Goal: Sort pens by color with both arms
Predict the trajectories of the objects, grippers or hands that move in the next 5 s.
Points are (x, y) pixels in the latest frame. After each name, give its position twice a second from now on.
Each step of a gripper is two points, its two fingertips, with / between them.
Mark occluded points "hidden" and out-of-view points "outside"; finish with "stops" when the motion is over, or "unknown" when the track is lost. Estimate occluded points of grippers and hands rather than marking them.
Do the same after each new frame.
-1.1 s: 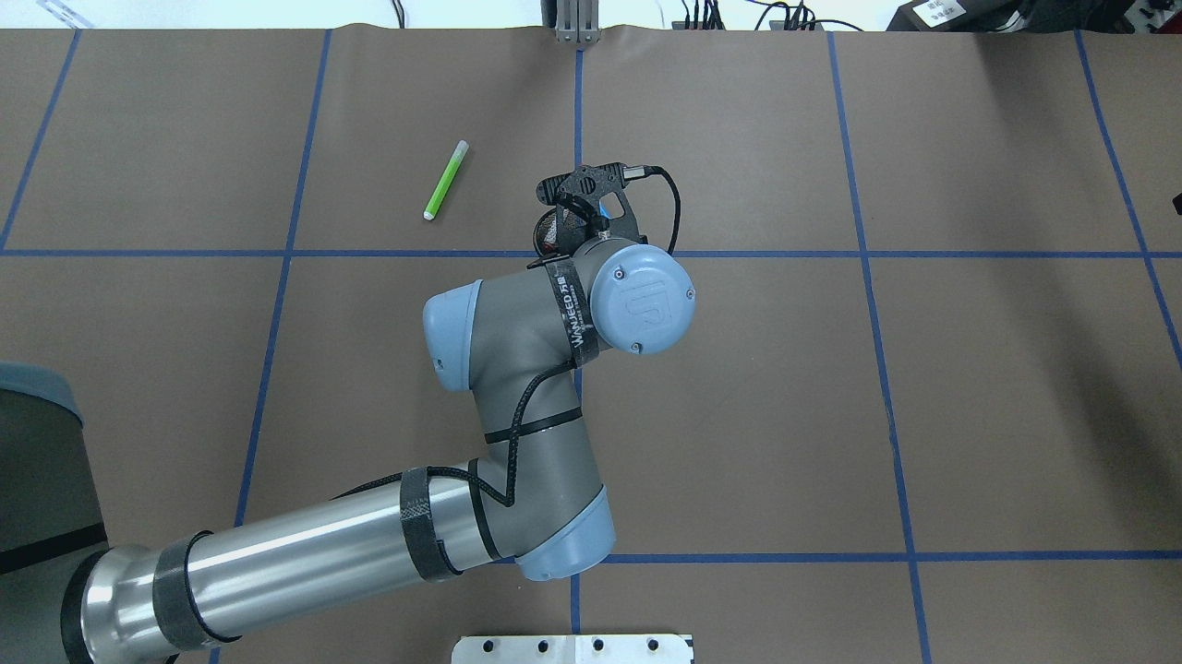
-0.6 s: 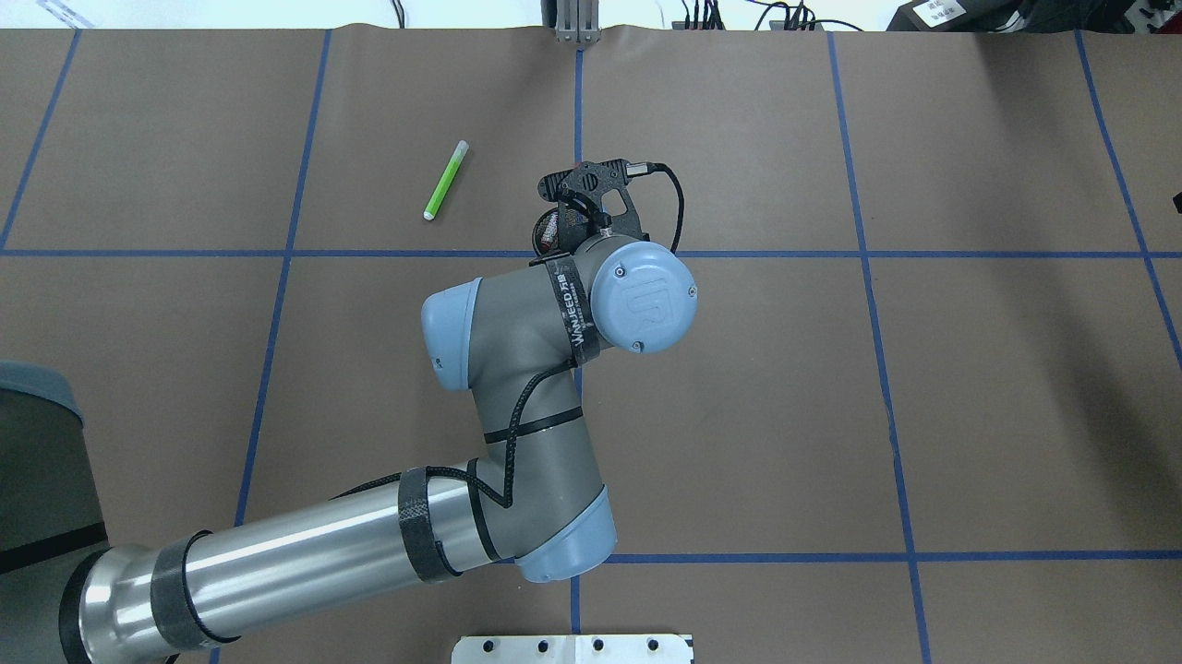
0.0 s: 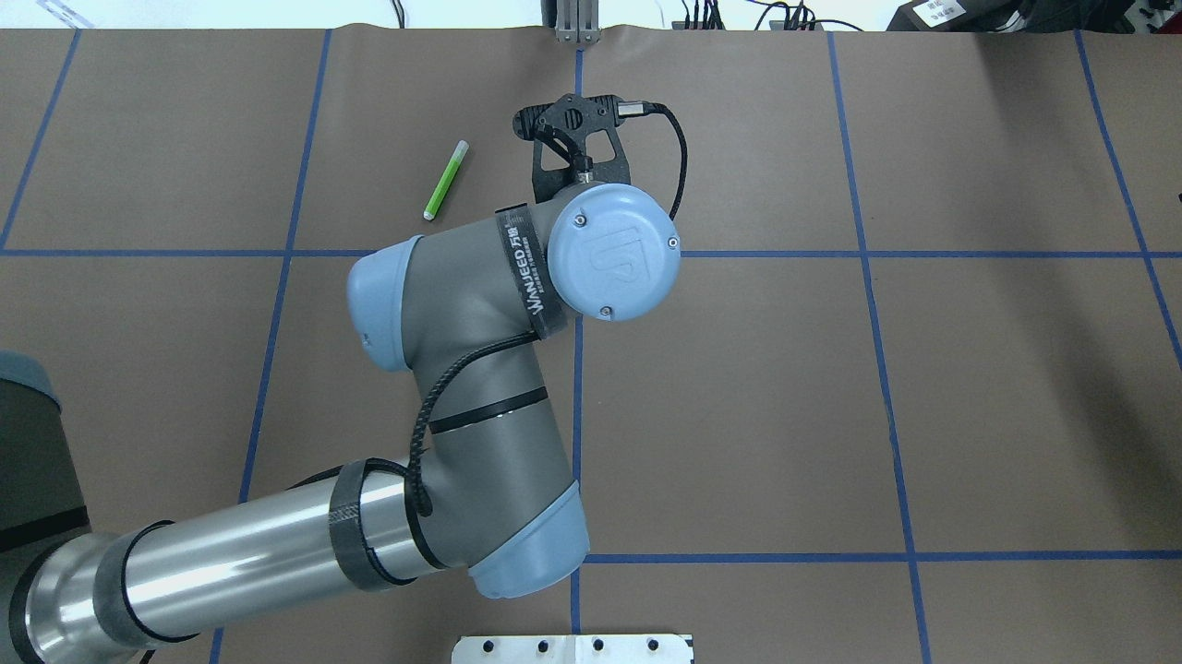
yellow marker pen: hidden hidden hidden hidden (386, 124) (393, 159) (405, 172) stops
robot's left gripper: (561, 210)/(576, 208) (486, 159)/(502, 158) (439, 121)/(453, 119) (388, 98)/(401, 96) (369, 127)/(381, 125) (383, 152)/(395, 150) (367, 153)/(422, 147) (332, 101)/(409, 102) (150, 34)/(248, 42) outside/(62, 7) outside

